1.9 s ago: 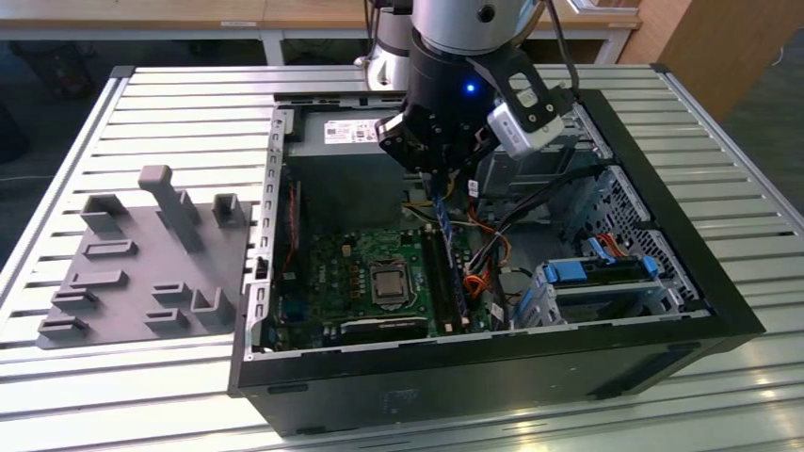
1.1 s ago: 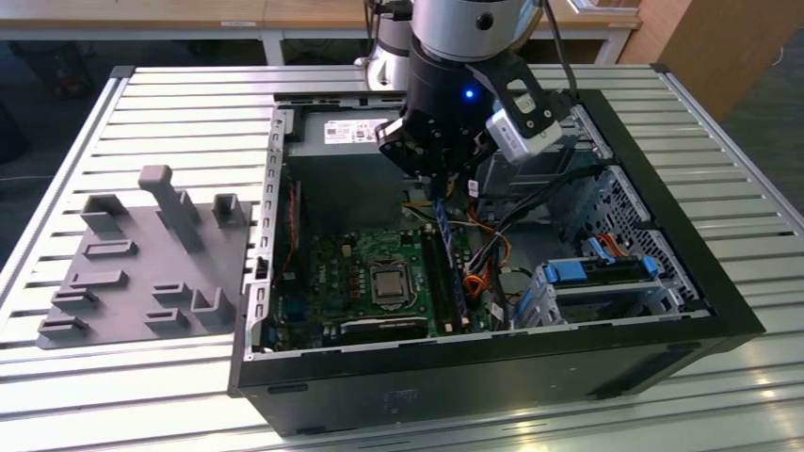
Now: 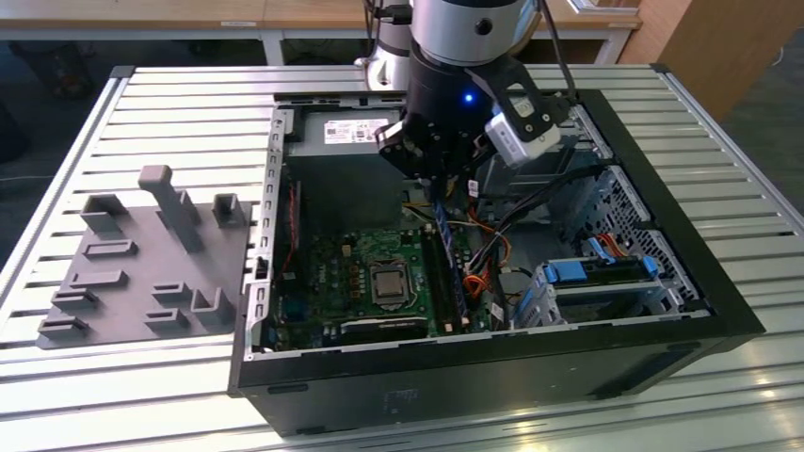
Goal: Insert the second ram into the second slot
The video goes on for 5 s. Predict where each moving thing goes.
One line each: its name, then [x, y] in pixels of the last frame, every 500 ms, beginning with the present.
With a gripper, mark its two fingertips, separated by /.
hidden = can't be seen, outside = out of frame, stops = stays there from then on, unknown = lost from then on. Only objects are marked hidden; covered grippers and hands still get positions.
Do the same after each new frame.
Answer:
blue RAM stick: [443, 229] [443, 231] [442, 233] [442, 235] [442, 237] [442, 240] [442, 243] [442, 245] stops
gripper: [438, 197]/[435, 197] [437, 199]/[435, 200] [437, 200]/[434, 201] [437, 203]/[434, 203] [436, 206]/[434, 206] [436, 209]/[433, 209] [436, 211]/[433, 212] [436, 214]/[433, 214] stops

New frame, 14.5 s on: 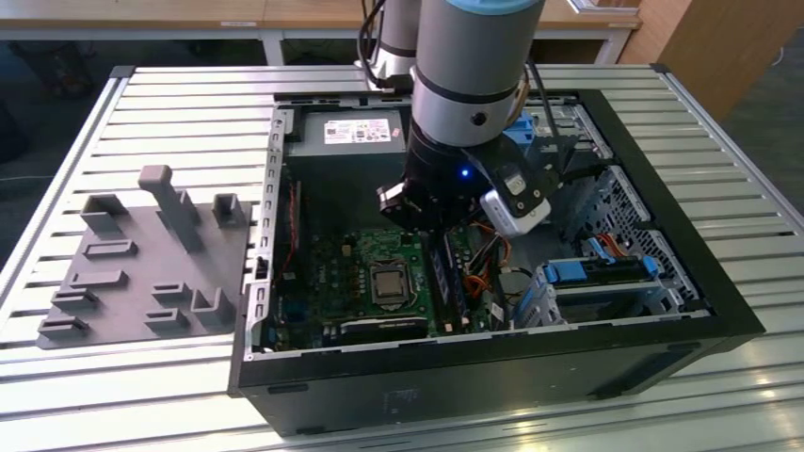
gripper: [436, 244]/[433, 244] [436, 245]/[433, 245] [436, 246]/[433, 247] [435, 250]/[433, 251] [435, 253]/[432, 254] [434, 257]/[431, 258] stops

